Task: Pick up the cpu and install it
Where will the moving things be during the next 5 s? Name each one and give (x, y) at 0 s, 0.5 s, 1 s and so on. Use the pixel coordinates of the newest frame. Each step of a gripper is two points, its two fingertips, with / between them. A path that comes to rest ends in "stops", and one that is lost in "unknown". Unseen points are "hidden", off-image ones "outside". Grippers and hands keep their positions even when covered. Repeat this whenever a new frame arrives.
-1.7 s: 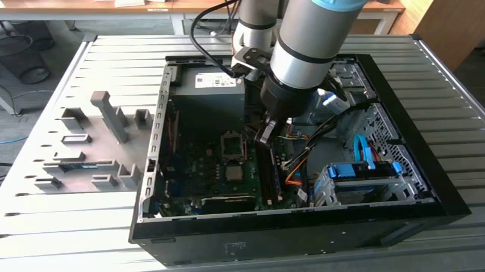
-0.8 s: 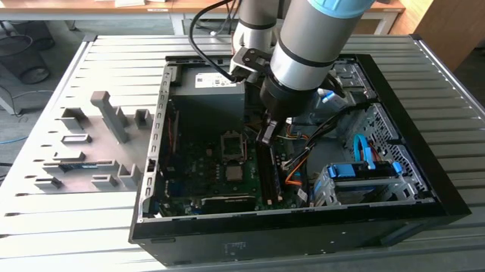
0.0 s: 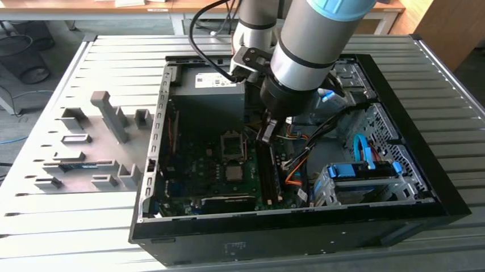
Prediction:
gripper: (263, 141)/(263, 141) (262, 139)/(262, 139) (261, 134)/(261, 134) (260, 134)/(260, 134) (259, 134)/(259, 135) (257, 135)/(257, 135) (256, 136)/(256, 136) (255, 136)/(255, 136) stops

